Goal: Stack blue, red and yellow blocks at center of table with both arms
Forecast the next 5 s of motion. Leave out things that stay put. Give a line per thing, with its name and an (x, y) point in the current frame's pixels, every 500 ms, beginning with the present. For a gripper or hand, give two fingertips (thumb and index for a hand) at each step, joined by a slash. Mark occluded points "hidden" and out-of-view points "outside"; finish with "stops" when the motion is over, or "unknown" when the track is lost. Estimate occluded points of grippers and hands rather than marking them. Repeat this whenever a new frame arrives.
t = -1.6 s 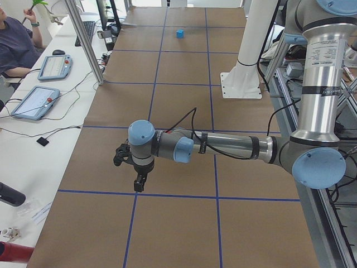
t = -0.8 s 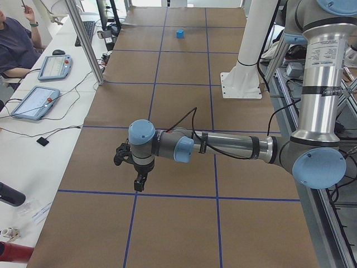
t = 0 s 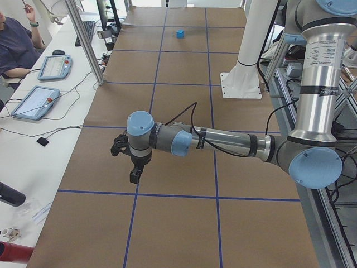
robot's right gripper: (167, 7)/(167, 3) (168, 19)/(166, 15) (172, 28)/(170, 24) (175, 28)/(172, 24) (178, 30)/(172, 27) (181, 33)/(174, 30) (183, 33)/(176, 30) (183, 33)/(176, 31) (184, 35)/(177, 32) (182, 35)/(178, 34) (175, 25)/(172, 24)

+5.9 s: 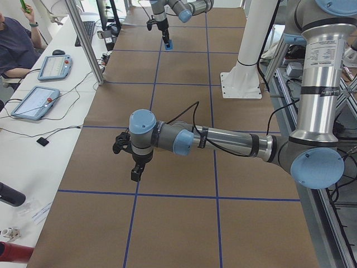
blue block: (168, 45) (168, 59) (168, 73) (168, 79) stops
green-handled tool: (24, 6) (23, 6) (22, 6) (21, 6) (21, 10) (21, 14) (22, 18) (21, 20) (20, 22) (22, 21) (21, 18)
human hand: (26, 8)/(23, 7) (24, 7)/(21, 8) (23, 7)/(19, 8) (23, 7)/(19, 8) (22, 11)/(18, 10) (21, 14)/(16, 12) (20, 17)/(15, 14) (18, 18)/(13, 14) (17, 19)/(11, 14) (18, 18)/(13, 15) (19, 16)/(14, 14)
robot's left gripper: (138, 179)/(147, 162) (138, 180)/(147, 163) (138, 180)/(147, 163) (139, 181)/(147, 163) (138, 180)/(147, 163) (135, 172)/(143, 155) (146, 141)/(149, 126) (166, 132)/(167, 120) (175, 138)/(176, 126) (175, 142)/(176, 130) (174, 141)/(176, 130)
robot's right gripper: (169, 49)/(169, 45) (168, 70)/(170, 66) (167, 79)/(168, 74) (168, 82)/(169, 78) (167, 84)/(168, 78) (163, 78)/(164, 72) (155, 57)/(157, 51) (155, 41)/(155, 35) (156, 38)/(155, 32) stops

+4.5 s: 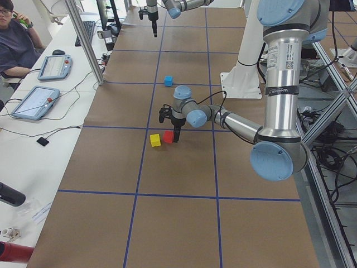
red block: (168, 137) (168, 137) (168, 137) (168, 137) (168, 137) (168, 137) (166, 133) (163, 112) (162, 92) (162, 74) (165, 71)
green-handled tool: (22, 21) (21, 18) (21, 14) (20, 12) (20, 9) (19, 7) (18, 6) (17, 5) (18, 5) (19, 4) (22, 4)
human hand: (18, 18)/(13, 15) (19, 16)/(14, 14) (20, 14)/(15, 13) (20, 11)/(16, 11) (20, 9)/(17, 8) (21, 7)/(18, 6) (20, 6)/(17, 6) (19, 7)/(15, 7) (20, 7)/(16, 8) (22, 7)/(19, 8) (23, 8)/(21, 7)
robot's left gripper: (175, 142)/(176, 130) (174, 141)/(176, 130) (173, 141)/(175, 130) (172, 143)/(174, 132) (170, 141)/(172, 131) (168, 141)/(171, 132) (166, 139)/(168, 133) (164, 123)/(164, 117) (162, 92)/(162, 86) (163, 76)/(163, 72) (166, 75)/(167, 71)
robot's right gripper: (156, 38)/(156, 32) (156, 38)/(155, 32) (156, 38)/(155, 32) (156, 38)/(156, 32) (156, 38)/(155, 32) (156, 38)/(155, 32) (156, 38)/(155, 32) (156, 37)/(155, 31) (155, 31)/(154, 25) (157, 21)/(157, 15) (158, 14)/(158, 9)

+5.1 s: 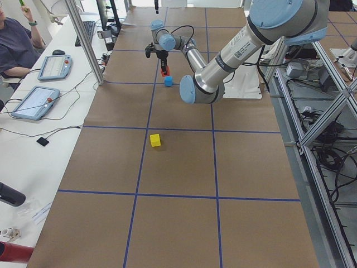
robot's left gripper: (167, 76)/(167, 71) (167, 77)/(168, 72) (167, 78)/(168, 73) (167, 78)/(168, 74) (168, 78)/(168, 74) (167, 79)/(168, 73) (165, 76)/(166, 67) (159, 77)/(162, 68) (143, 113)/(148, 102) (140, 137)/(141, 124) (146, 139)/(146, 127)

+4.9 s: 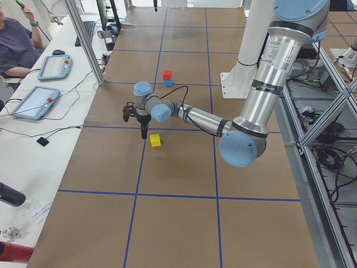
yellow block: (155, 140) (155, 140) (155, 140) (155, 140) (156, 136) (157, 131) (158, 124) (161, 95) (164, 73) (166, 63) (166, 65)
robot's left gripper: (145, 139)/(146, 127) (147, 142)/(149, 130) (149, 143)/(150, 131) (152, 145)/(154, 134) (155, 147)/(156, 135) (155, 144)/(156, 137) (159, 129)/(160, 123) (162, 98)/(164, 93) (164, 74)/(165, 69) (168, 65)/(168, 61) (167, 69)/(168, 64)

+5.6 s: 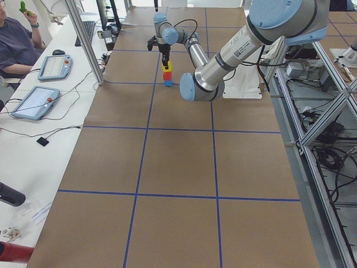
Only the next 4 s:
green-handled tool: (22, 7) (22, 7) (21, 7) (21, 7) (21, 7) (21, 7) (21, 10) (20, 18) (20, 23)
human hand: (26, 11)/(23, 12) (25, 11)/(23, 12) (25, 12)/(22, 12) (25, 12)/(22, 12) (25, 12)/(22, 12) (25, 12)/(22, 12) (24, 14)/(22, 14) (23, 19)/(20, 20) (21, 23)/(18, 25)
robot's left gripper: (167, 70)/(168, 65) (167, 71)/(168, 66) (167, 72)/(168, 67) (167, 72)/(168, 67) (167, 72)/(168, 67) (166, 71)/(168, 63) (166, 71)/(170, 62) (150, 114)/(157, 104) (130, 165)/(140, 149)

